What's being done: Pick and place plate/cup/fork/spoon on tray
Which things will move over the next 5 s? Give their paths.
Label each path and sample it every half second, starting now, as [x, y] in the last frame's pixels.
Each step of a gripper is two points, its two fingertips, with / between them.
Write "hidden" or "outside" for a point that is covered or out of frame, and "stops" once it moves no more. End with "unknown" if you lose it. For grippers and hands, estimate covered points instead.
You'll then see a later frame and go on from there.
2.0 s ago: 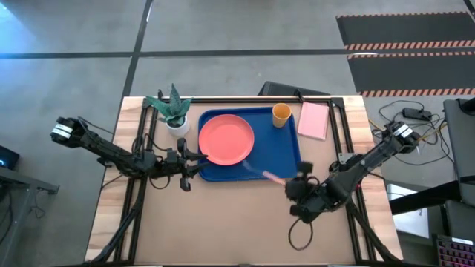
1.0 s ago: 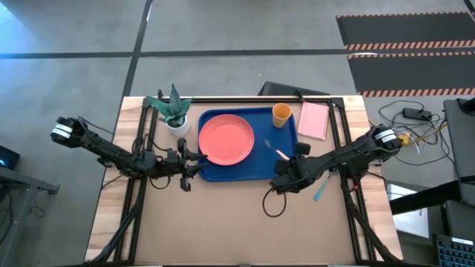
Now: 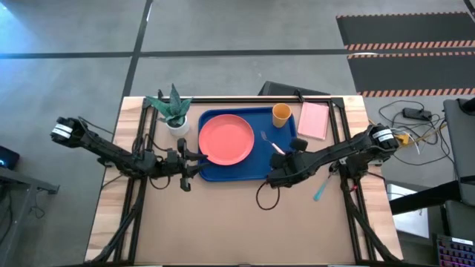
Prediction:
fork with pink handle: [276, 147] [275, 143] [275, 145] [275, 147] [273, 146] [273, 146] [272, 146] [270, 147] [269, 147] stops
robot's right gripper: [285, 159]/[285, 157] [282, 156]/[283, 154] [282, 158]/[283, 156] [280, 159]/[281, 157] [277, 161]/[280, 156] [271, 163]/[272, 161] [278, 157]/[279, 156] [282, 157]/[282, 156] [266, 158]/[266, 158] [265, 154]/[265, 154] [274, 162]/[274, 162]

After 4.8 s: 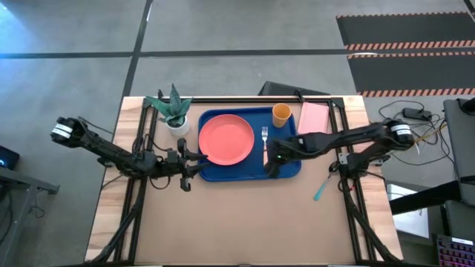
spoon with teal handle: [326, 182] [326, 182] [326, 182] [326, 182] [326, 182] [326, 182] [326, 182] [324, 182] [320, 182] [316, 182] [313, 184]
robot's left gripper: [208, 157]/[208, 163] [208, 157]/[208, 163] [208, 157]/[208, 163] [208, 157]/[208, 163] [208, 157]/[208, 163] [208, 157]/[208, 163] [204, 153]/[205, 159] [194, 145]/[195, 152] stops
robot's right gripper: [267, 157]/[267, 157] [291, 179]/[291, 179] [321, 184]/[321, 184] [318, 190]/[323, 187] [305, 197]/[312, 193] [311, 198]/[320, 195] [311, 192]/[321, 193] [315, 192]/[325, 194] [314, 193]/[316, 193] stops

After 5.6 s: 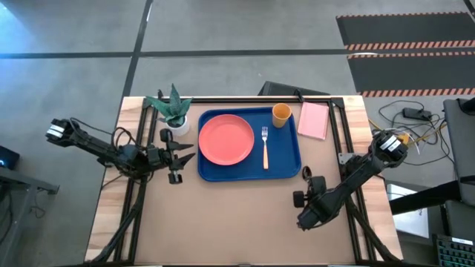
spoon with teal handle: [312, 188] [312, 188] [312, 188] [312, 188] [312, 191] [304, 186] [289, 169] [281, 158] [279, 154] stops
robot's right gripper: [311, 200]/[312, 200] [308, 193]/[315, 193] [302, 192]/[310, 191] [307, 192]/[307, 192] [311, 195]/[311, 195] [301, 193]/[302, 193] [286, 172]/[286, 172] [276, 154]/[276, 154] [274, 148]/[275, 148] stops

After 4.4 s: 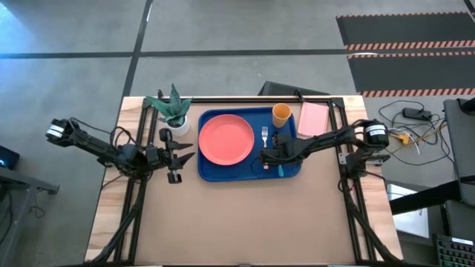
robot's right gripper: [273, 151]/[273, 151] [273, 150]/[274, 150] [274, 147]/[274, 147] [274, 147]/[274, 147] [273, 147]/[273, 147] [272, 147]/[274, 147] [271, 147]/[275, 147] [272, 145]/[277, 145] [271, 142]/[276, 141] [271, 143]/[273, 142] [253, 166]/[253, 165]

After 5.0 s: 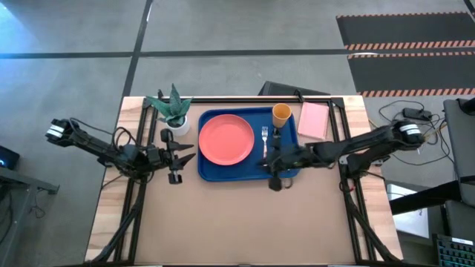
robot's left gripper: [194, 146]/[195, 152] [200, 168]/[200, 172] [194, 176]/[194, 176] [197, 158]/[197, 158] [190, 152]/[190, 152] [188, 154]/[188, 154] stops
robot's right gripper: [253, 166]/[253, 165] [277, 170]/[276, 168] [294, 167]/[293, 166] [302, 167]/[301, 165] [308, 166]/[308, 164] [310, 167]/[309, 165] [304, 170]/[304, 168] [301, 164]/[301, 163] stops

